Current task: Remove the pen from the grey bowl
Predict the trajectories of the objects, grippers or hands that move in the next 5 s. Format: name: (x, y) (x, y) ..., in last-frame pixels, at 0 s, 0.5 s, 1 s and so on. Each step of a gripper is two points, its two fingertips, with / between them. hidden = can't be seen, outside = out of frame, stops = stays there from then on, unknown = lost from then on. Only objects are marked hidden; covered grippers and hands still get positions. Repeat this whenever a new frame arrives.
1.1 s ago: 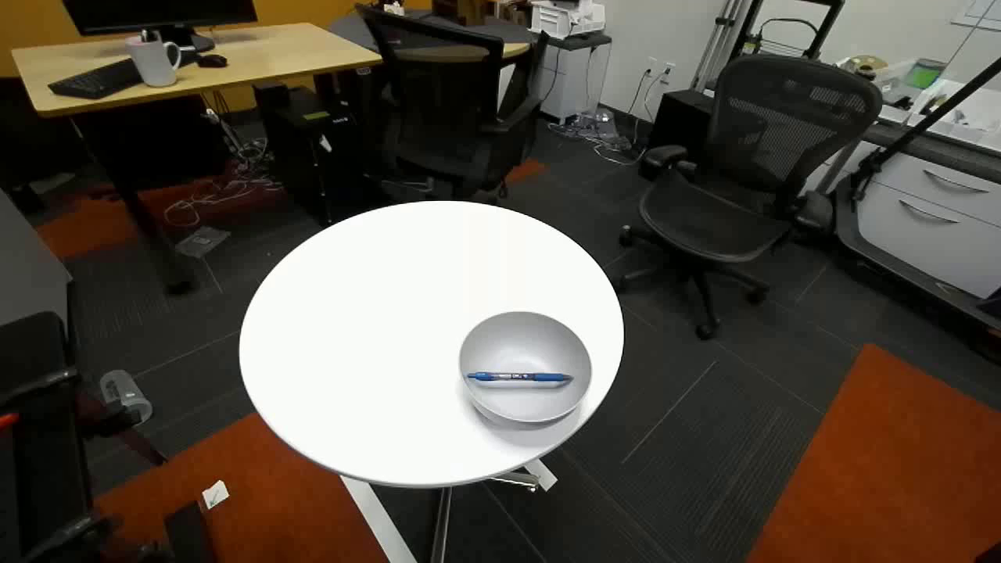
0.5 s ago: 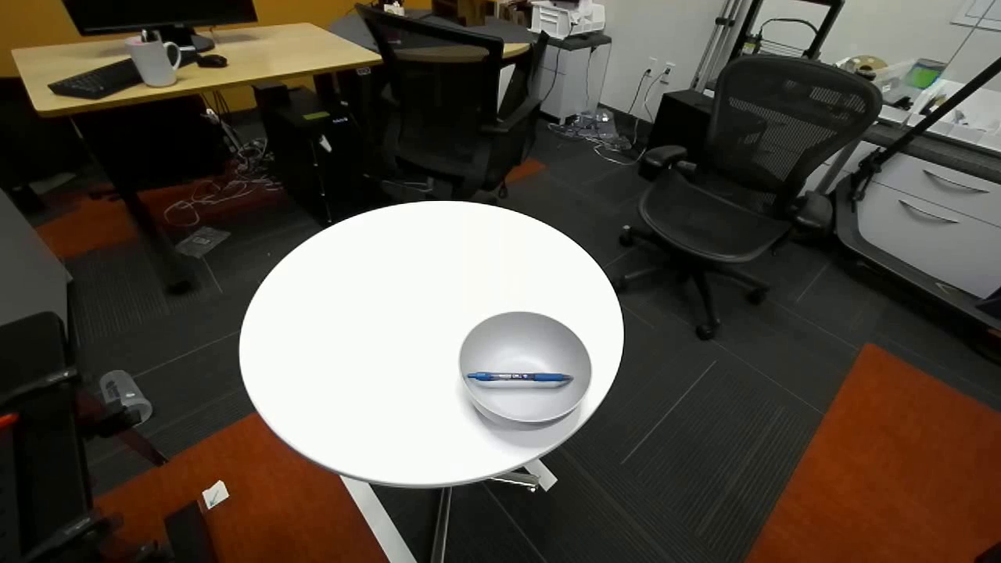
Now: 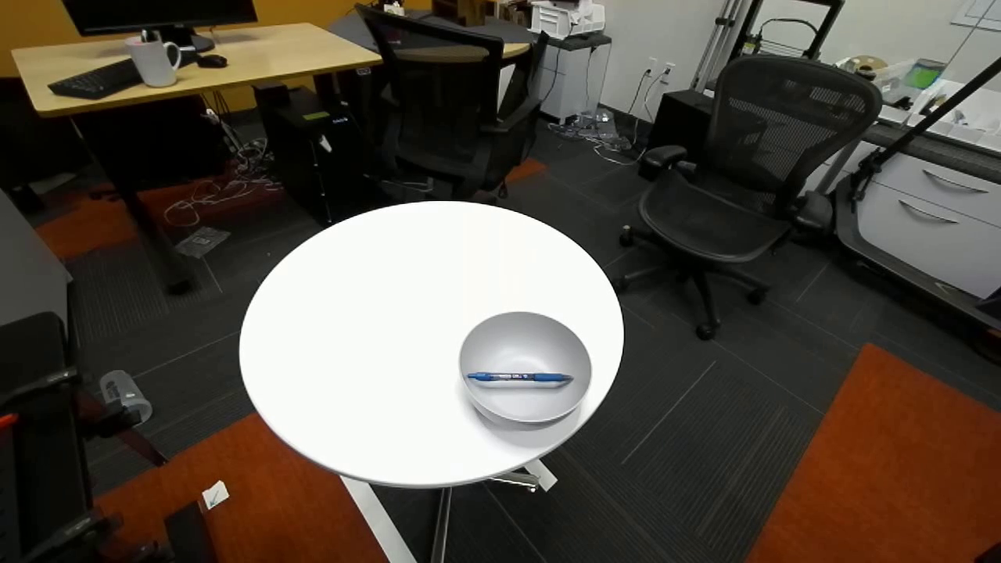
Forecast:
gripper: outside (162, 200)/(150, 137) (378, 254)/(369, 191) (452, 306)/(446, 245) (456, 305)/(449, 244) (512, 336)/(498, 278) (512, 370)/(502, 315) (530, 386)/(520, 331) (548, 401)/(537, 346) (548, 403)/(539, 359) (544, 394)/(541, 380)

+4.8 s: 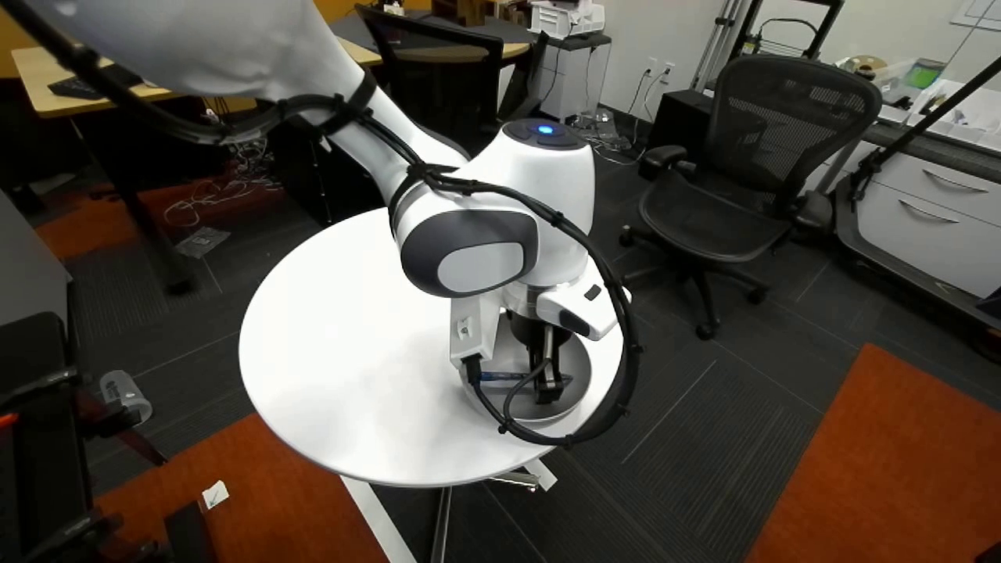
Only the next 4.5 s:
blue pen: (519, 377) (527, 372) (530, 303) (457, 234) (381, 220) (333, 221) (318, 241) (316, 270) (313, 294) (313, 294)
gripper: (545, 401)/(539, 376) (547, 386)/(546, 379) (559, 316)/(557, 309) (489, 241)/(486, 235) (406, 217)/(403, 212) (352, 224)/(350, 219) (350, 249)/(348, 245) (338, 272)/(337, 268) (334, 279)/(327, 263) (330, 280)/(317, 250)

